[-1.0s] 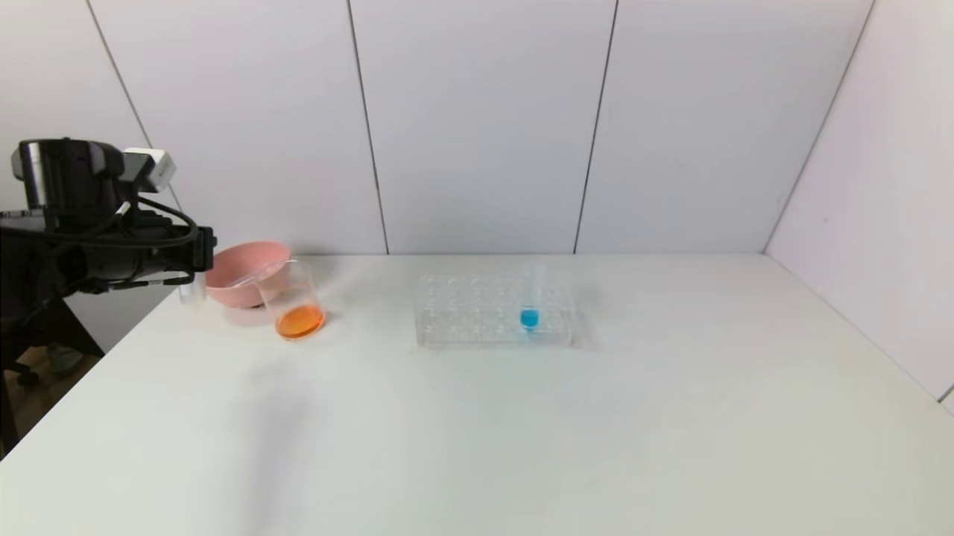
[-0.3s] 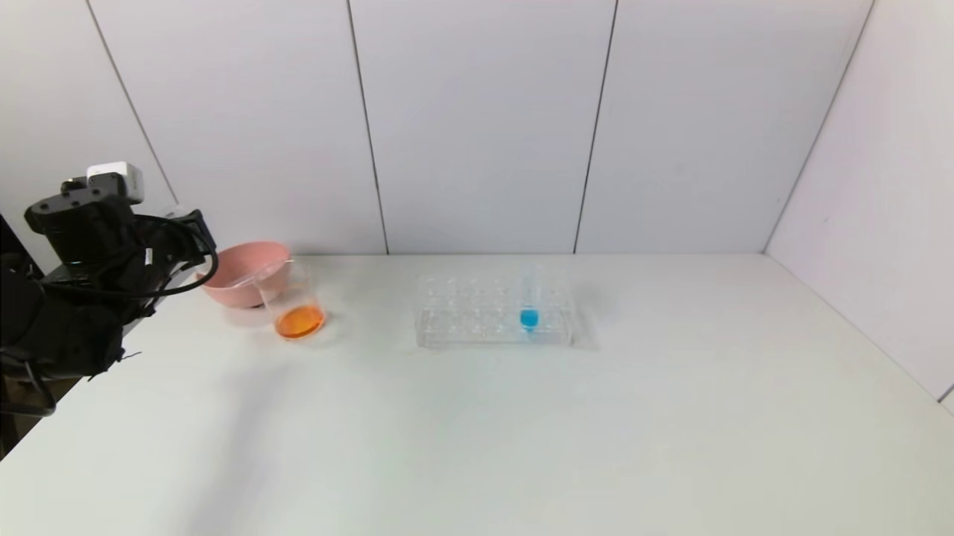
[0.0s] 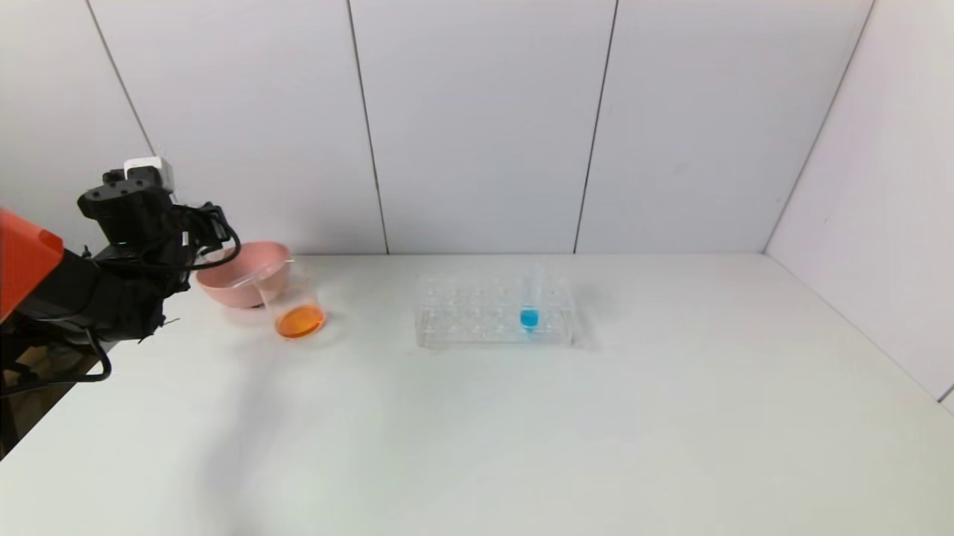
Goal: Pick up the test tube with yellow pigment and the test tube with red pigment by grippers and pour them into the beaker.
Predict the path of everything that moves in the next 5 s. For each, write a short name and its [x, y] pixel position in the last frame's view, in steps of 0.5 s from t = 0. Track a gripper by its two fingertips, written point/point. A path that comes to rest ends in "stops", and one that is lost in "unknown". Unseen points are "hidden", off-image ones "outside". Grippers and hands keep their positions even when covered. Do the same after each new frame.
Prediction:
robot's left gripper: [188, 209]/[205, 206] [200, 217]/[216, 215] [200, 218]/[216, 215] [197, 217]/[233, 212] [179, 210]/[244, 202] [179, 202]/[248, 195] [135, 252]/[207, 253] [1, 332]/[83, 362] outside outside outside

